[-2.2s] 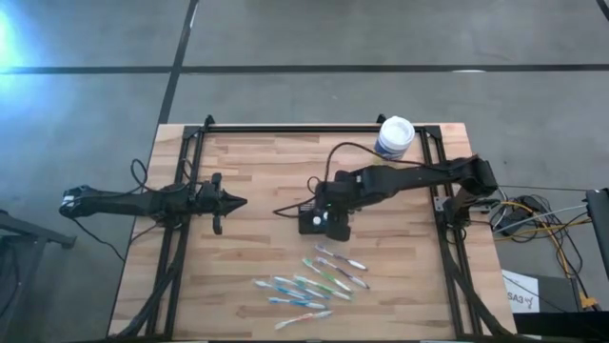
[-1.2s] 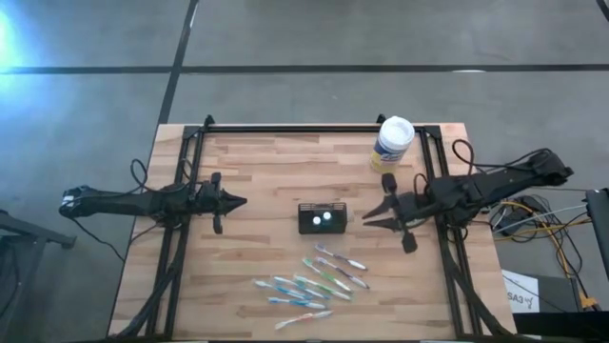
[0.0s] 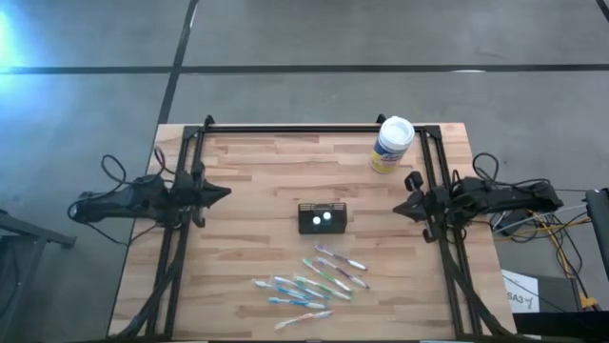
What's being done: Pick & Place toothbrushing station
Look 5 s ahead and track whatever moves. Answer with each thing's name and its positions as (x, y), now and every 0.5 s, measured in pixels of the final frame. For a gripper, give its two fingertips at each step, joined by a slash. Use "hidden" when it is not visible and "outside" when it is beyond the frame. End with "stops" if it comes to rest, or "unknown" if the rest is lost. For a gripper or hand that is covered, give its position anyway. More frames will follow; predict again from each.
robot's left gripper: (230, 191)/(230, 191) (238, 198)/(238, 198) (238, 201)/(238, 202) (238, 201)/(238, 202) (239, 202)/(239, 202) (239, 208)/(239, 208) stops
robot's right gripper: (393, 210)/(393, 210) (395, 211)/(395, 211) (391, 211)/(391, 211) (390, 209)/(390, 209) (384, 194)/(384, 194) (377, 200)/(377, 200) (372, 204)/(372, 204) (364, 226)/(364, 226) (364, 257)/(364, 257) (355, 268)/(357, 259) (358, 269)/(360, 257)

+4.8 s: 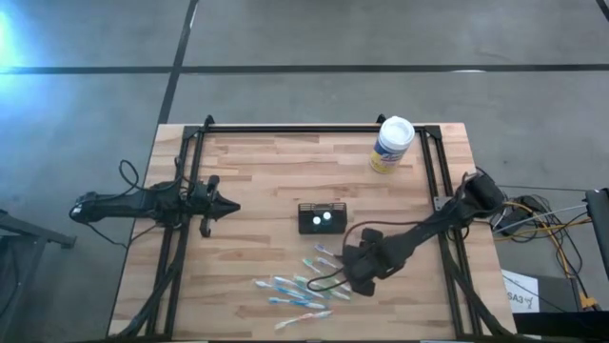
white and dark blue toothbrush: (342, 258) (342, 258) (341, 259) (338, 252) (335, 250) (333, 249) (329, 244) (324, 224) stops
robot's left gripper: (240, 208)/(239, 209) (240, 207)/(239, 208) (240, 207)/(239, 208) (240, 206)/(239, 208) (239, 205)/(239, 206) (237, 202)/(237, 203) (236, 202)/(232, 211) (249, 196)/(247, 206) (257, 202)/(255, 212) (261, 200)/(259, 211) (282, 198)/(282, 212)
robot's right gripper: (356, 269)/(359, 257) (359, 266)/(361, 258) (361, 262)/(361, 261) (360, 259)/(360, 258) (360, 246)/(360, 245) (341, 246)/(341, 244) (337, 241)/(337, 239) (331, 228)/(331, 227) stops

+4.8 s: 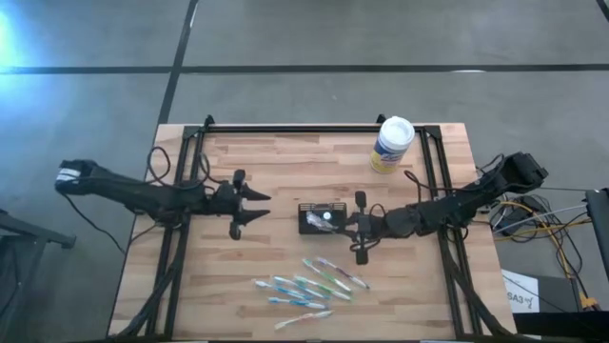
white and dark blue toothbrush: (323, 224) (324, 224) (322, 221) (320, 218) (311, 218) (278, 215) (256, 211) (253, 202) (258, 193) (269, 186) (285, 188)
robot's left gripper: (270, 197)/(269, 209) (303, 204)/(303, 218) (323, 212)/(322, 226) (324, 214)/(324, 222) (317, 218)/(317, 220) (283, 215)/(282, 217) (254, 209)/(254, 211) (254, 200)/(254, 202) (256, 193)/(256, 194) (274, 183)/(274, 185) (290, 186)/(291, 188)
robot's right gripper: (329, 229)/(329, 227) (330, 228)/(330, 227) (329, 224)/(329, 222) (327, 224)/(328, 223) (328, 230)/(329, 225) (338, 241)/(338, 231) (358, 255)/(358, 255) (374, 233)/(374, 233) (377, 226)/(377, 226) stops

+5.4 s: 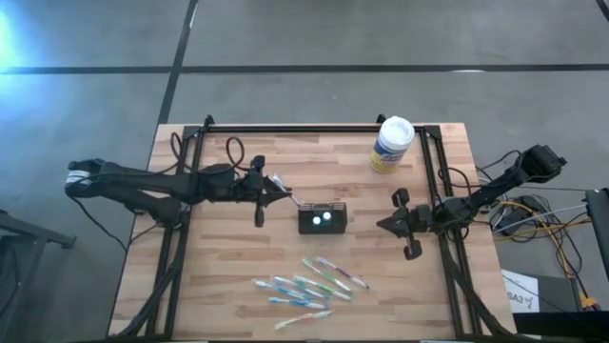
white and dark blue toothbrush: (286, 191) (291, 196) (300, 197) (304, 201) (308, 206) (312, 211) stops
robot's left gripper: (290, 188)/(291, 190) (296, 194)/(296, 195) (305, 194)/(305, 195) (309, 200)/(309, 202) (311, 201)/(311, 204) (310, 199)/(310, 211) (282, 205)/(278, 221) (252, 211)/(252, 211) (245, 217)/(245, 218) (242, 209)/(242, 209) (246, 213)/(246, 213)
robot's right gripper: (376, 224)/(376, 224) (376, 224)/(376, 224) (376, 224)/(376, 224) (376, 224)/(376, 224) (376, 224)/(376, 224) (376, 224)/(376, 224) (376, 224)/(376, 224) (374, 219)/(374, 219) (373, 218)/(373, 218) (372, 217)/(372, 217) (362, 220)/(362, 220)

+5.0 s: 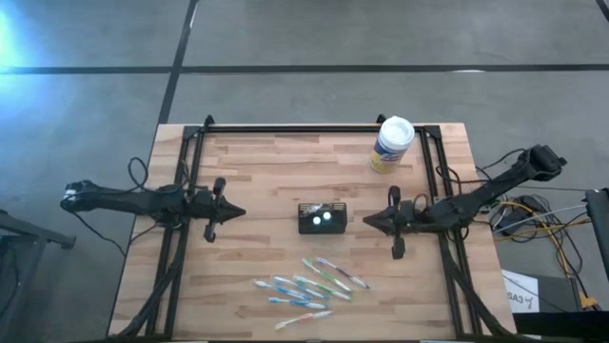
white and purple toothbrush: (344, 273) (344, 273) (344, 273) (344, 273) (344, 273) (344, 273) (349, 269) (347, 273) (328, 292) (307, 309) (302, 289)
robot's right gripper: (362, 220)/(362, 220) (373, 237)/(373, 237) (358, 262)/(358, 262) (356, 279)/(358, 273) (358, 287)/(363, 273) (357, 283)/(362, 270) (365, 278)/(366, 274) (363, 280)/(364, 279) (347, 296)/(348, 294) (318, 310)/(318, 309) (305, 281)/(305, 279)

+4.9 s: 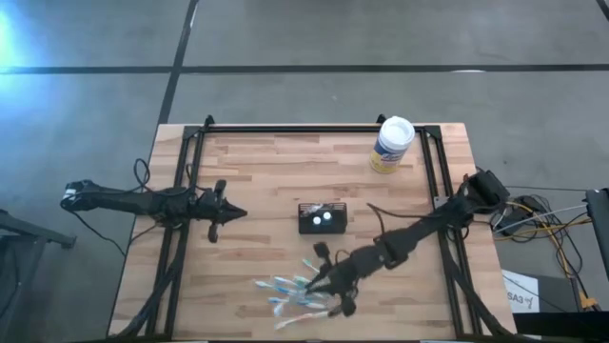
white and purple toothbrush: (296, 297) (325, 258) (341, 241) (343, 230) (337, 224) (330, 218) (322, 216) (313, 214) (304, 212) (275, 212) (258, 212)
robot's left gripper: (247, 215)/(247, 215) (246, 207)/(246, 207) (242, 195)/(242, 195) (267, 192)/(267, 195) (302, 197)/(301, 212) (326, 200)/(325, 216) (332, 200)/(332, 214) (329, 213)/(329, 214) (304, 204)/(304, 206) (264, 209)/(264, 210) (259, 209)/(258, 210)
robot's right gripper: (304, 291)/(303, 290) (329, 255)/(329, 254) (350, 239)/(349, 238) (337, 231)/(337, 230) (333, 224)/(333, 223) (333, 223)/(333, 222) (333, 224)/(333, 222) (333, 227)/(333, 222) (343, 235)/(341, 219) (365, 237)/(363, 226) (369, 223)/(369, 222)

